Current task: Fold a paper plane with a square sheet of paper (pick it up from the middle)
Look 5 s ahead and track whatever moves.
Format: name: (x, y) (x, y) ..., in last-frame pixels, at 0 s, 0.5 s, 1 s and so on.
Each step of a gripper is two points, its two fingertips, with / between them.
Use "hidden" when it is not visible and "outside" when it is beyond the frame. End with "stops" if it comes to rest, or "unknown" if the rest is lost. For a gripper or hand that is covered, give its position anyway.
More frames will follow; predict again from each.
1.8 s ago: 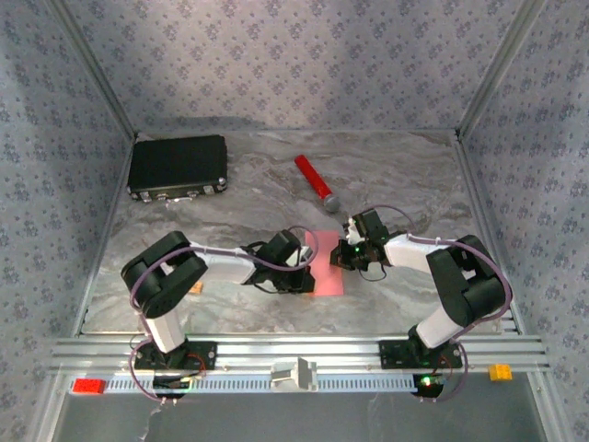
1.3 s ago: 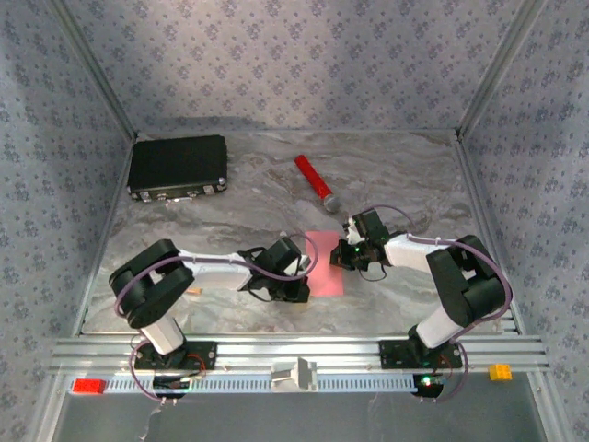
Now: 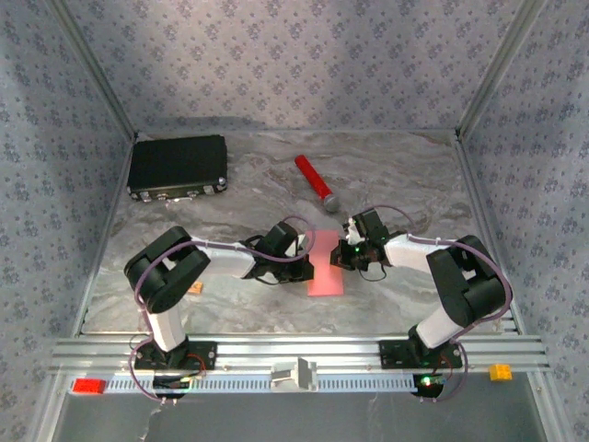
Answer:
robot's left gripper: (313, 277)/(313, 277) (320, 256)/(321, 256) (322, 241)/(322, 241) (322, 246)/(322, 246) (321, 248)/(321, 248) (320, 248)/(320, 248) (320, 248)/(320, 248) (320, 248)/(320, 248) (320, 248)/(320, 248) (320, 248)/(323, 247) (306, 231)/(317, 228)
robot's right gripper: (332, 262)/(332, 262) (333, 263)/(333, 263) (334, 264)/(335, 264) (335, 265)/(336, 265) (342, 274)/(351, 279) (340, 286)/(349, 292) (335, 281)/(343, 287) (333, 270)/(340, 276) (335, 267)/(339, 271) (336, 268)/(337, 269) (336, 264)/(337, 264)

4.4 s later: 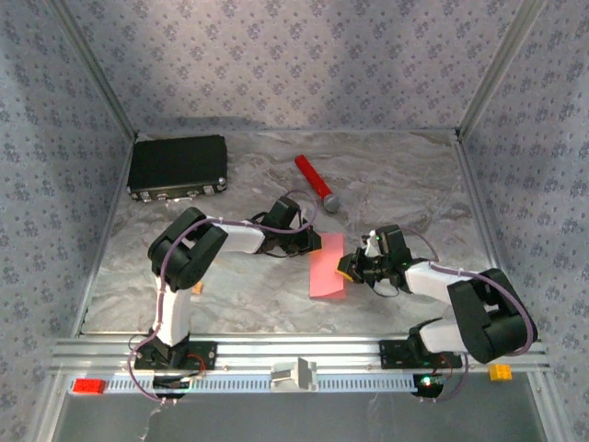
robot's left gripper: (320, 248)/(322, 248) (309, 232)/(320, 229) (301, 247)/(312, 248) (320, 270)/(334, 279) (329, 281)/(344, 298) (326, 277)/(339, 291) (329, 281)/(334, 286) (328, 280)/(328, 280) (326, 275)/(326, 275) (325, 273)/(327, 274) (324, 268)/(328, 270)
robot's right gripper: (336, 268)/(337, 270) (337, 265)/(337, 266) (334, 263)/(336, 266) (334, 260)/(335, 262) (333, 259)/(335, 261) (334, 259)/(335, 261) (334, 259)/(336, 261) (341, 257)/(344, 261) (343, 264)/(345, 266) (332, 271)/(333, 271) (331, 268)/(332, 269)

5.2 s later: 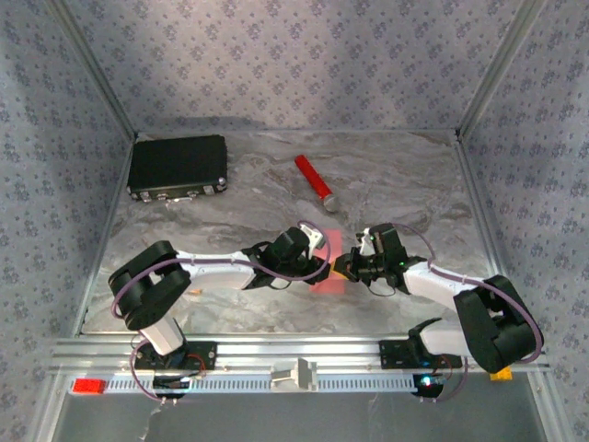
robot's right gripper: (332, 268)/(332, 268) (333, 267)/(333, 268) (332, 267)/(333, 268) (330, 272)/(331, 273) (327, 271)/(328, 271) (328, 269)/(329, 270) (329, 269)/(329, 269) (335, 276)/(336, 276) (343, 280)/(343, 280) (336, 272)/(337, 273) (339, 279)/(340, 280)

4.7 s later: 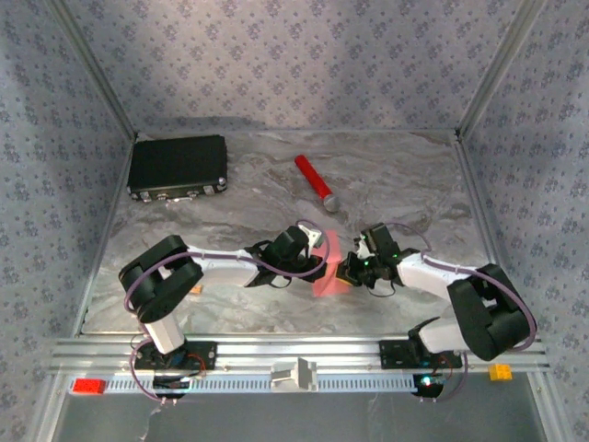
robot's right gripper: (336, 276)/(337, 276) (339, 279)/(340, 280) (339, 279)/(340, 280) (339, 279)/(340, 280) (339, 279)/(340, 280) (339, 279)/(340, 280) (339, 279)/(340, 280) (339, 279)/(340, 280) (340, 274)/(341, 275) (331, 266)/(332, 266) (325, 267)/(325, 267)

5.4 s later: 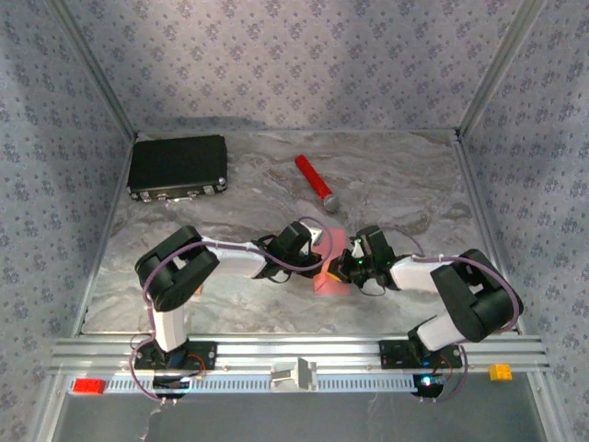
robot's left gripper: (320, 266)/(320, 266) (320, 266)/(320, 266) (320, 266)/(320, 266) (320, 266)/(320, 266) (320, 266)/(320, 266) (320, 266)/(320, 266) (320, 266)/(320, 266) (320, 266)/(320, 266) (317, 266)/(321, 267) (322, 265)/(323, 266) (332, 282)/(333, 282)
robot's right gripper: (327, 271)/(328, 271) (332, 260)/(332, 260) (337, 265)/(337, 265) (340, 262)/(340, 262) (344, 256)/(344, 257) (348, 257)/(349, 258) (337, 259)/(337, 259) (328, 266)/(328, 266) (329, 270)/(330, 270) stops

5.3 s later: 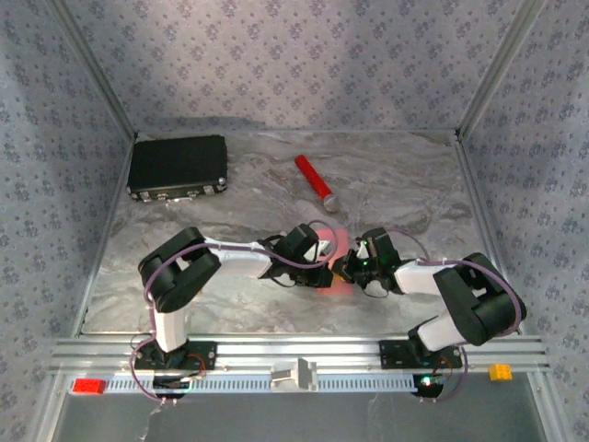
robot's left gripper: (331, 284)/(332, 284) (326, 290)/(327, 290) (322, 294)/(323, 294) (325, 285)/(326, 286) (329, 284)/(329, 284) (329, 284)/(329, 284) (329, 283)/(329, 283) (329, 283)/(329, 283) (329, 283)/(329, 283) (336, 276)/(336, 276) (333, 278)/(334, 278)
robot's right gripper: (331, 270)/(332, 270) (332, 270)/(332, 270) (332, 270)/(332, 270) (332, 270)/(332, 270) (332, 269)/(333, 270) (332, 264)/(332, 264) (345, 262)/(345, 262) (353, 251)/(353, 252) (339, 264)/(339, 264) stops

